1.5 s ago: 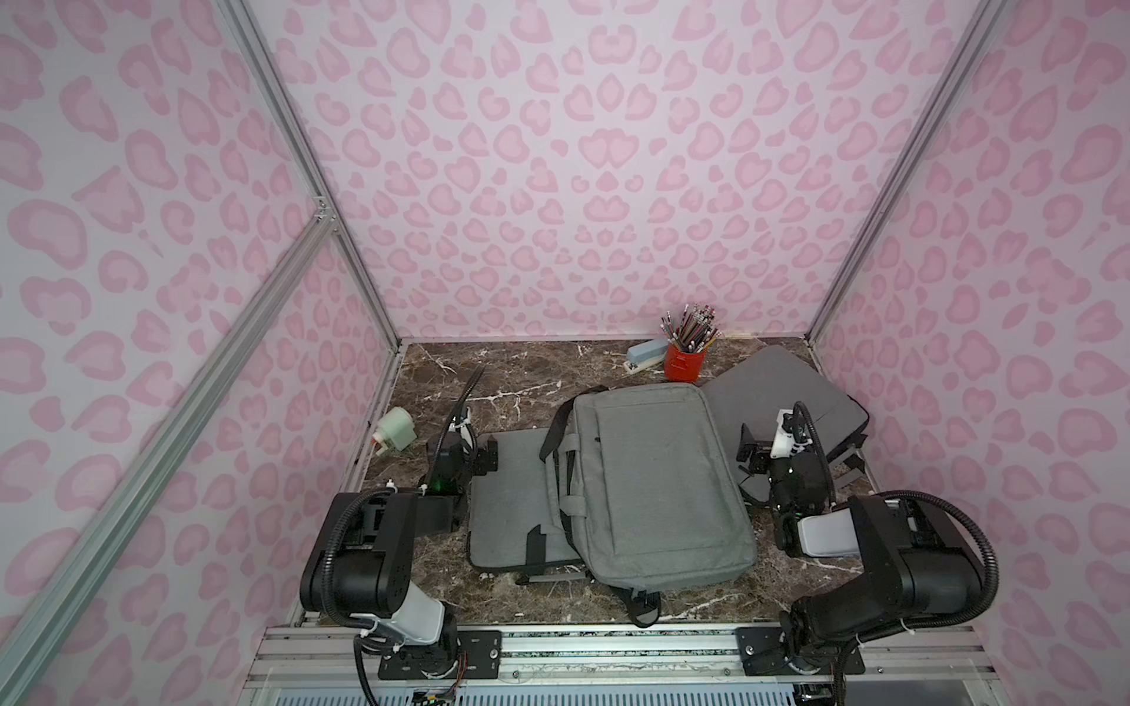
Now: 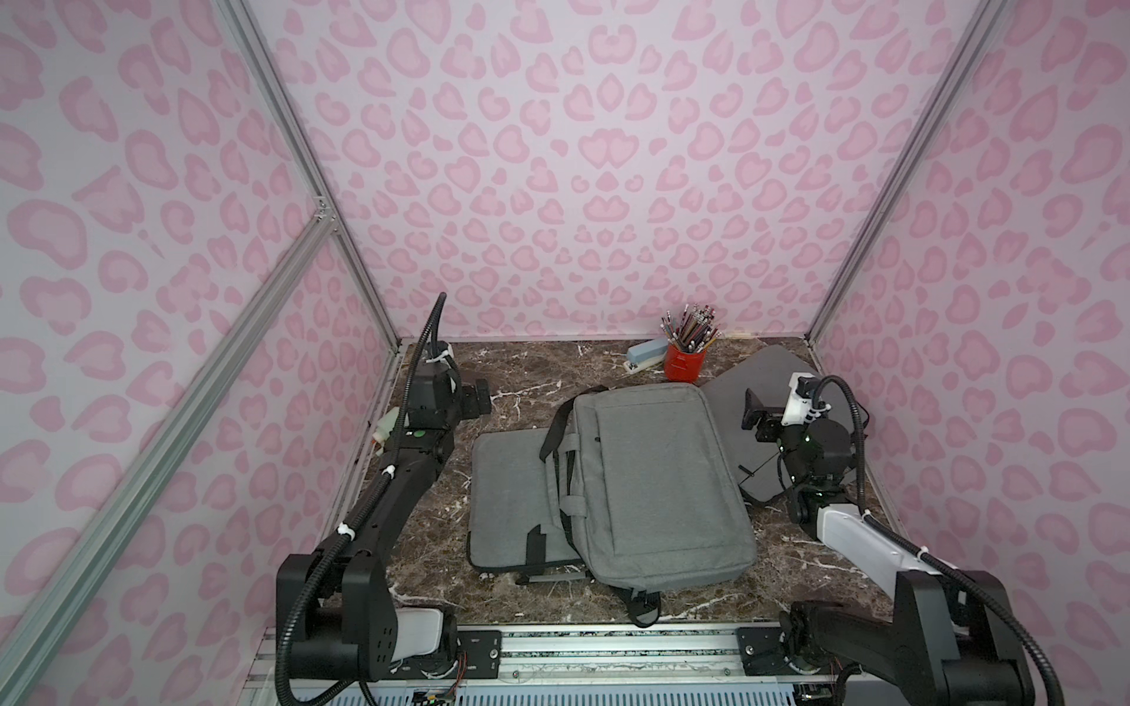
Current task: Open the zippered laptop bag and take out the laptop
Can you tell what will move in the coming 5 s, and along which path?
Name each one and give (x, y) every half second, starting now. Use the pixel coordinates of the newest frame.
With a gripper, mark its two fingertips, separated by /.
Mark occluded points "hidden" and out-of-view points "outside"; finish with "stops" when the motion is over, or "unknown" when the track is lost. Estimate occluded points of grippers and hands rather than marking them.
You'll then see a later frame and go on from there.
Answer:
gray zippered laptop bag with shoulder strap: (653, 484) (653, 484) (653, 484) (653, 484) (653, 484) (652, 484) (647, 477) (622, 445) (588, 424) (578, 427) (576, 433)
robot's left gripper: (437, 388)/(483, 383) (507, 421)/(545, 408) (558, 417)/(590, 404) (571, 419)/(587, 414) (578, 418)/(579, 418) (575, 419)/(577, 419) (573, 415)/(574, 415) (531, 416)/(533, 416) (495, 454)/(497, 453) (486, 476)/(504, 467) (485, 456)/(529, 451)
robot's right gripper: (748, 391)/(795, 393) (713, 411)/(750, 415) (678, 470)/(714, 480) (692, 520)/(734, 532) (723, 533)/(763, 545) (726, 545)/(748, 554) (740, 534)/(742, 535) (731, 445)/(733, 446) (673, 367)/(674, 368) (647, 370)/(649, 370) (646, 358)/(668, 356)

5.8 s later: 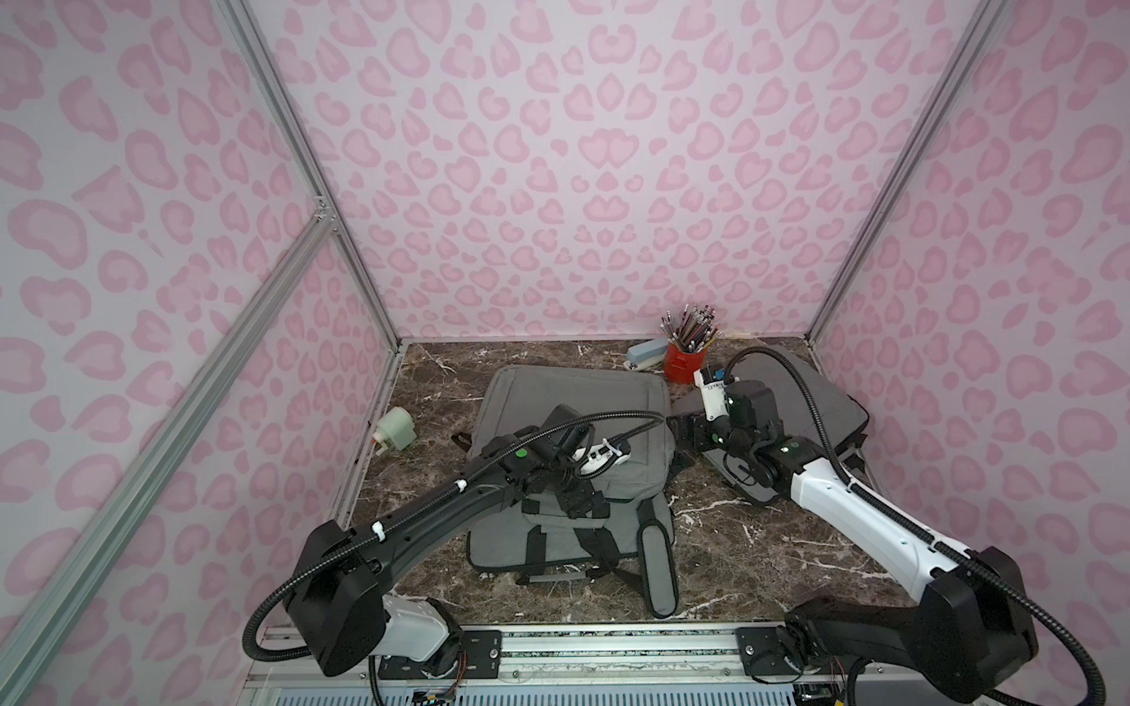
gray zippered laptop bag with shoulder strap: (576, 434) (574, 434) (573, 432) (569, 424) (562, 414) (556, 410) stops
robot's left gripper: (584, 463)/(600, 500) (603, 470)/(612, 499) (609, 478)/(610, 480) (611, 450)/(612, 452) (599, 431)/(600, 433) (593, 425)/(594, 426) stops
robot's right gripper: (668, 420)/(702, 412) (669, 455)/(700, 449) (667, 467)/(694, 462) (677, 461)/(693, 459) (666, 438)/(677, 435) (644, 424)/(652, 421) (641, 423)/(647, 421) (639, 424)/(643, 422) (643, 423)/(643, 423) (647, 433)/(653, 429) (638, 425)/(646, 421)

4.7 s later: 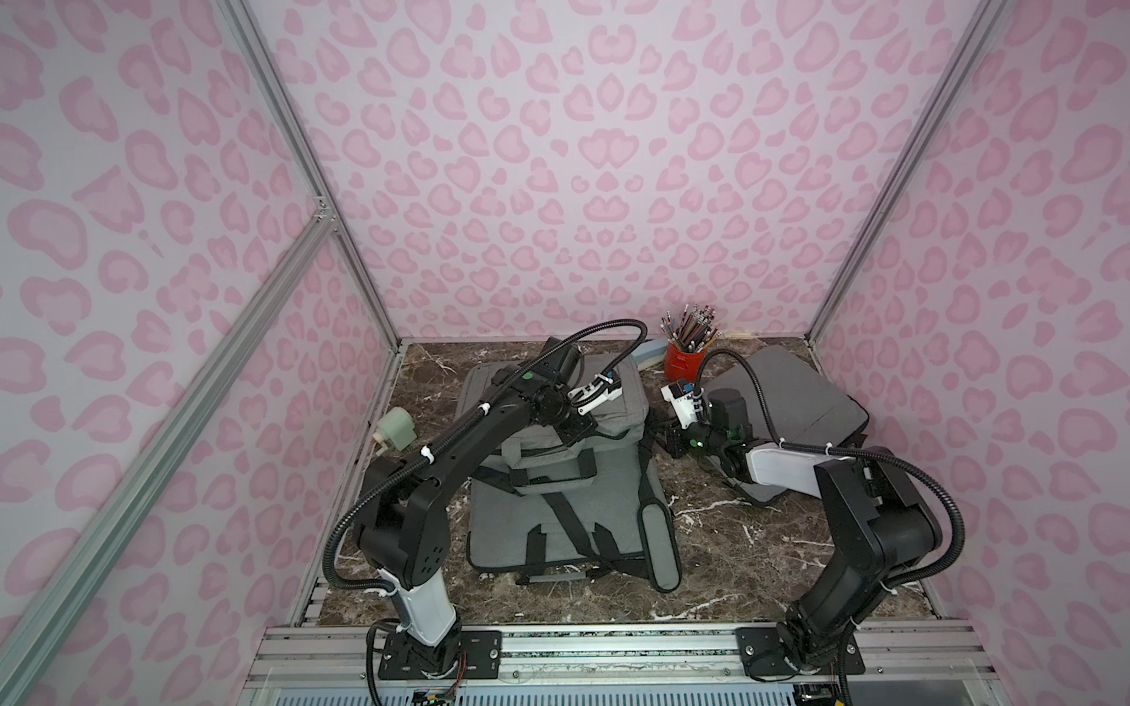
robot's right gripper: (645, 430)/(651, 427) (637, 427)/(645, 422) (636, 426)/(642, 419) (640, 429)/(648, 421) (636, 427)/(645, 418) (632, 429)/(640, 418) (633, 431)/(636, 425) (634, 430)/(635, 429) (625, 450)/(625, 450) (608, 457)/(608, 457) (614, 462)/(624, 455)

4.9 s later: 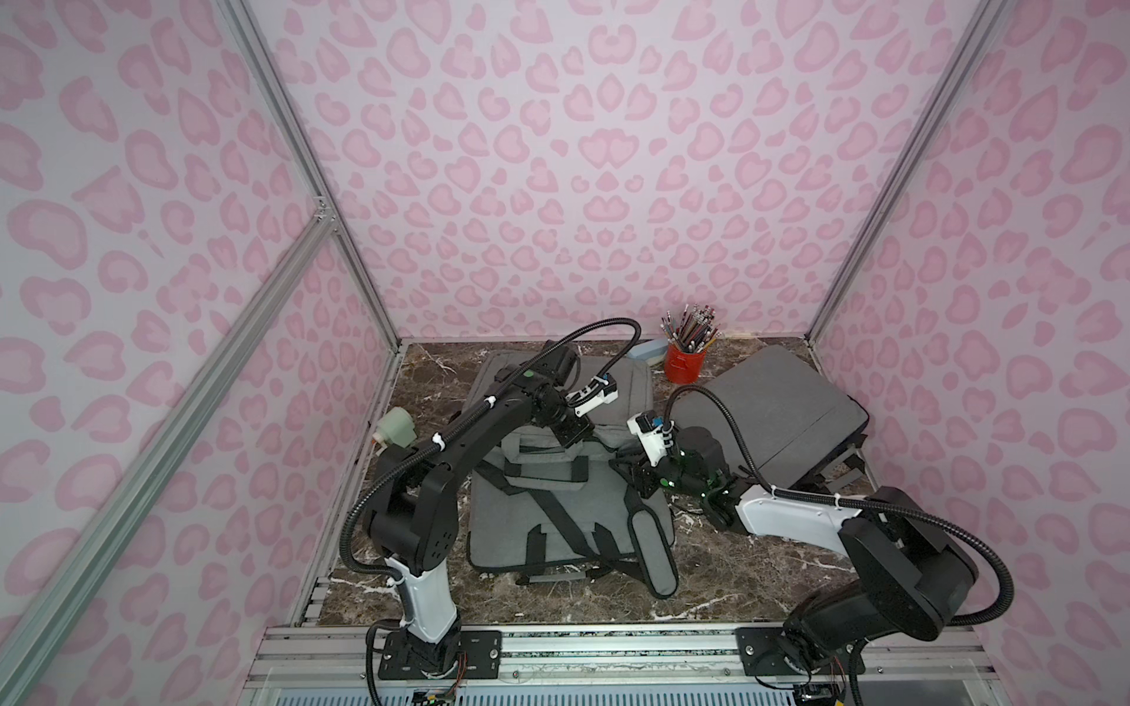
robot's left gripper: (590, 433)/(591, 435) (588, 437)/(589, 439) (582, 437)/(586, 442) (573, 436)/(588, 449) (582, 467)/(608, 482) (601, 461)/(624, 470) (618, 463)/(626, 467) (613, 463)/(623, 468) (620, 465)/(621, 465) (603, 465)/(604, 466) (562, 463)/(563, 463)
robot's right gripper: (609, 463)/(618, 456) (635, 439)/(650, 442) (625, 431)/(636, 438) (627, 436)/(627, 437) (625, 430)/(625, 430) (625, 426)/(625, 426) (629, 429)/(629, 429) (630, 428)/(630, 428) (631, 429)/(631, 430) (636, 428)/(636, 428) (644, 424)/(644, 424)

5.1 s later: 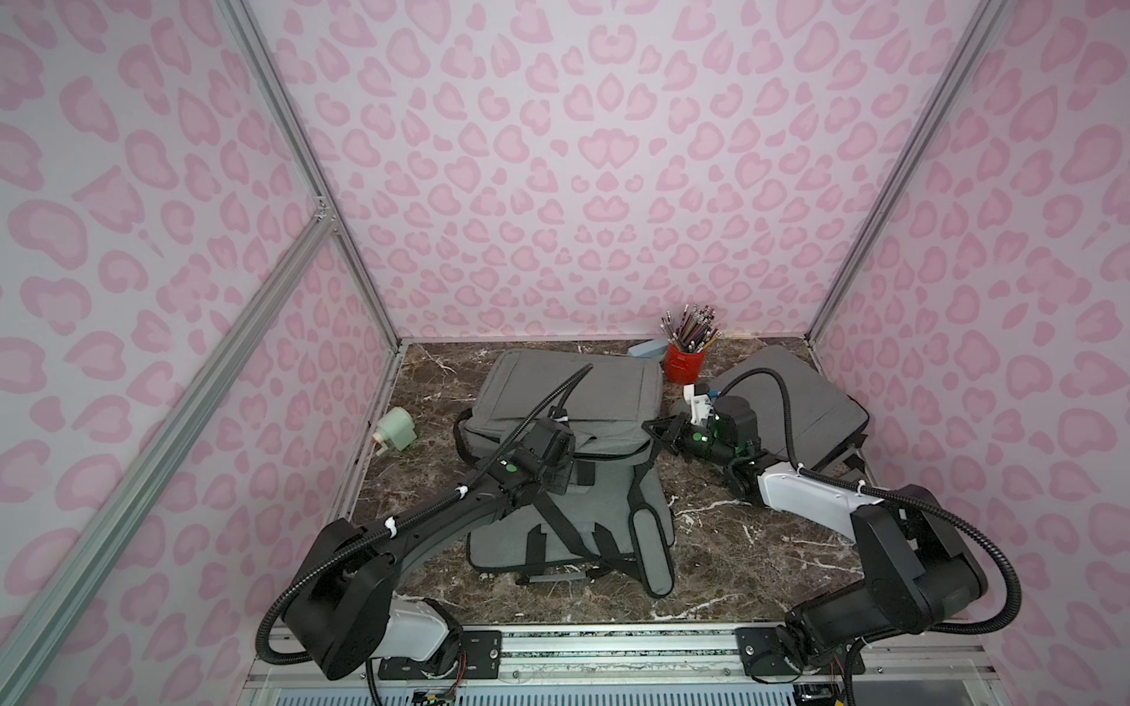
gray zippered laptop bag with shoulder strap: (563, 404) (563, 404) (560, 402) (558, 402) (553, 400) (546, 395) (532, 392) stops
robot's left gripper: (552, 462)/(553, 462) (506, 455)/(507, 455) (467, 447)/(468, 447) (452, 436)/(453, 436) (447, 430)/(456, 429) (459, 429)/(486, 423) (503, 422)/(534, 426) (502, 406)/(527, 430) (509, 411)/(526, 434) (511, 405)/(514, 410) (509, 387)/(510, 389)
robot's right gripper: (645, 424)/(645, 424) (644, 424)/(644, 424) (642, 422)/(642, 423) (639, 424)/(639, 425) (627, 423)/(628, 423) (617, 416)/(617, 416) (603, 406)/(603, 406) (601, 401)/(602, 401) (601, 396)/(602, 396) (602, 400)/(602, 400) (604, 395)/(611, 399)

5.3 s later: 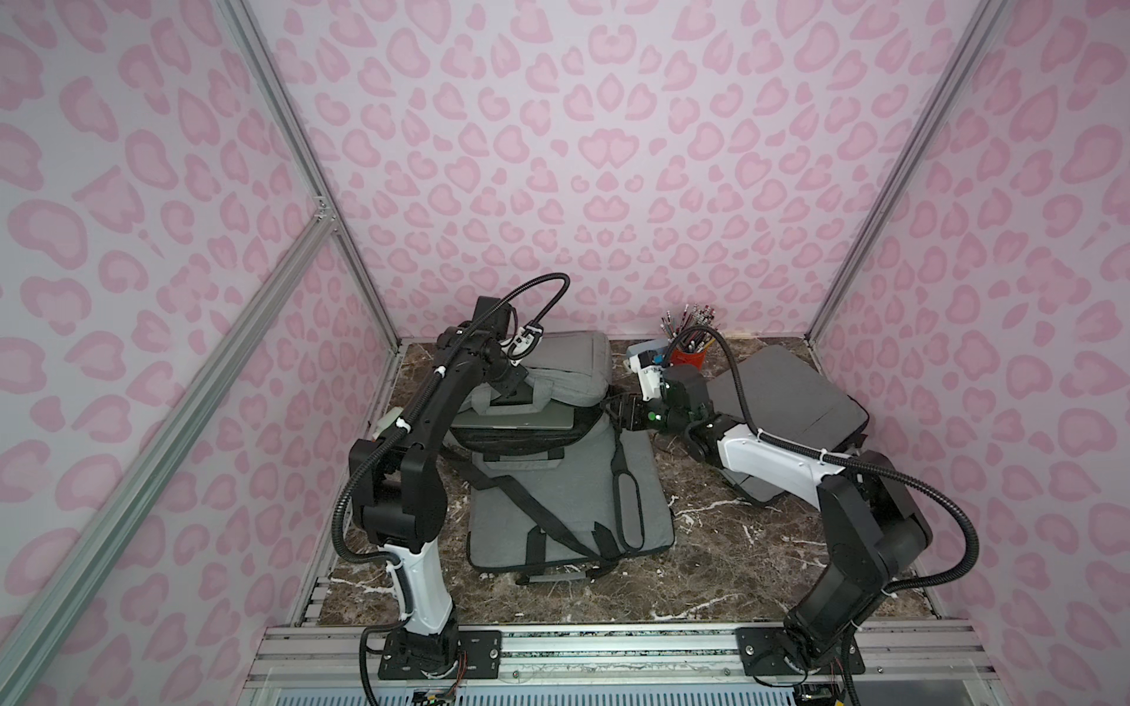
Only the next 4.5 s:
robot's right gripper: (600, 405)/(615, 404) (562, 446)/(577, 427) (540, 441)/(551, 420) (536, 443)/(551, 420) (528, 449)/(555, 445) (528, 445)/(539, 458) (530, 427)/(535, 440) (534, 422)/(537, 434) (530, 418)/(533, 431) (534, 413)/(536, 424)

